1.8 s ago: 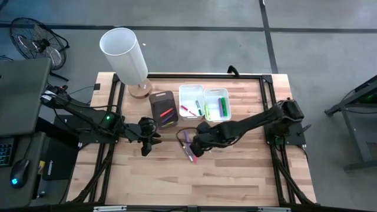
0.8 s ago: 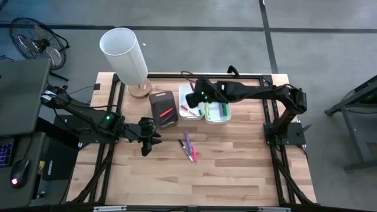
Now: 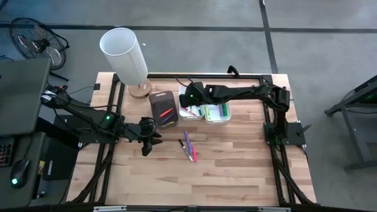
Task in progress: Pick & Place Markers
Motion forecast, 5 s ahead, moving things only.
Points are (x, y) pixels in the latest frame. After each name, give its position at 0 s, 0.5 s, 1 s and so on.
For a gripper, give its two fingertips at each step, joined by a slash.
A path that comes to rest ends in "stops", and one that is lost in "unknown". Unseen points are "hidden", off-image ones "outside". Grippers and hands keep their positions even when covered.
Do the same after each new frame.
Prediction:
robot's right gripper: (188, 100)/(189, 100) (188, 103)/(190, 103) (187, 105)/(189, 105) (188, 109)/(190, 108) (190, 130)/(192, 129) (193, 146)/(195, 144) (193, 154)/(199, 150) (193, 156)/(199, 153) (194, 158)/(199, 155) (197, 156)/(201, 152) (200, 160)/(203, 155)

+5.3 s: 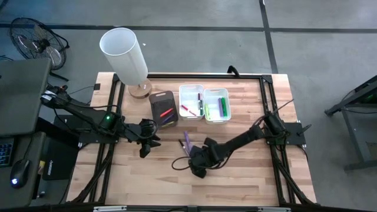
pink marker: hidden hidden hidden hidden hidden (194, 126) (190, 124) (187, 123) stops
robot's left gripper: (160, 140)/(161, 145) (160, 140)/(161, 145) (160, 140)/(160, 145) (160, 140)/(161, 145) (165, 139)/(166, 144) (176, 132)/(175, 138) (186, 122)/(185, 127) (187, 117)/(186, 122) (187, 116)/(186, 121) (187, 119)/(187, 120) (187, 119)/(187, 120)
robot's right gripper: (203, 162)/(205, 157) (202, 161)/(205, 158) (202, 158)/(203, 157) (205, 155)/(206, 154) (205, 148)/(206, 147) (198, 134)/(199, 133) (191, 130)/(192, 128) (190, 130)/(191, 128) stops

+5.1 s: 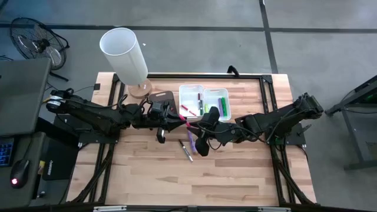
pink marker: (185, 121) (185, 121) (186, 122) (178, 116) (165, 111) (162, 108) (162, 107) (162, 108) stops
robot's left gripper: (187, 119)/(187, 120) (187, 119)/(187, 120) (187, 120)/(187, 121) (181, 115)/(182, 117) (167, 107)/(167, 108) (159, 102)/(160, 103) (162, 104)/(163, 105) (161, 105)/(162, 106) (161, 106)/(162, 107) (160, 106)/(163, 108) (163, 111)/(165, 114)
robot's right gripper: (188, 129)/(189, 126) (195, 126)/(197, 120) (214, 120)/(218, 115) (221, 121)/(225, 117) (222, 121)/(225, 116) (221, 117)/(225, 112) (220, 118)/(224, 113) (220, 118)/(224, 114) (220, 118)/(224, 114) (220, 119)/(224, 115) (220, 126)/(223, 121)

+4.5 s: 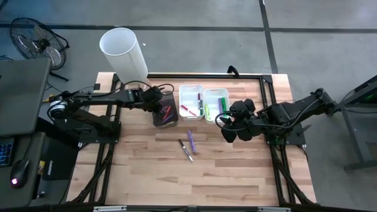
robot's left gripper: (160, 106)/(163, 108) (163, 111)/(165, 114) (161, 122)/(163, 125) (156, 131)/(157, 135) (169, 143)/(169, 148) (176, 143)/(174, 147) (179, 143)/(176, 146) (182, 142)/(179, 145) (183, 142)/(180, 144) (182, 144)/(180, 146) (181, 144)/(180, 146)
robot's right gripper: (220, 119)/(224, 115) (220, 126)/(223, 121) (209, 138)/(212, 133) (192, 151)/(195, 147) (200, 145)/(204, 141) (211, 151)/(215, 147) (217, 149)/(221, 145) (227, 148)/(232, 144) stops

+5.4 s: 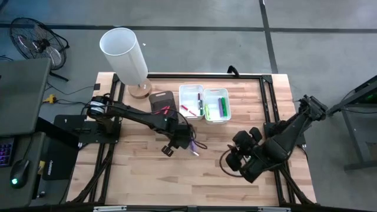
white marker with black cap: (190, 149) (202, 145) (212, 142) (215, 140) (215, 140) (214, 141) (214, 142) (213, 140) (205, 126) (200, 109) (198, 104)
robot's left gripper: (183, 145)/(182, 146) (196, 143)/(195, 144) (207, 142)/(206, 144) (210, 142)/(209, 143) (210, 142)/(210, 143) (210, 142)/(210, 144) (209, 139)/(207, 147) (183, 119)/(183, 128) (161, 124)/(163, 132) (153, 122)/(156, 130) (152, 121)/(154, 128)
robot's right gripper: (229, 145)/(233, 141) (220, 160)/(223, 156) (216, 151)/(219, 146) (216, 141)/(219, 135) (215, 140)/(217, 137) (215, 141)/(216, 139) (215, 141)/(216, 140) (213, 140)/(214, 139) (203, 127)/(204, 126) (198, 109)/(199, 108) (195, 98)/(196, 97)

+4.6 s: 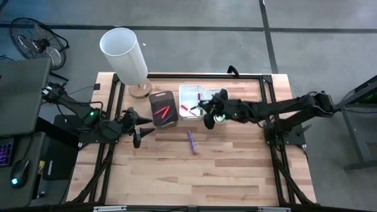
robot's left gripper: (153, 121)/(155, 129) (152, 121)/(154, 128) (152, 121)/(154, 128) (152, 121)/(154, 128) (152, 121)/(154, 129) (152, 121)/(154, 129) (152, 122)/(154, 130) (152, 125)/(153, 133) (148, 125)/(148, 133) (144, 125)/(144, 133) (144, 126)/(143, 135)
robot's right gripper: (198, 105)/(199, 103) (194, 98)/(195, 97) (192, 99)/(192, 99) (189, 108)/(189, 107) (189, 129)/(190, 127) (188, 140)/(190, 137) (189, 140)/(192, 137) (190, 143)/(194, 140) (189, 141)/(193, 138) (185, 144)/(190, 140) (186, 141)/(192, 137)

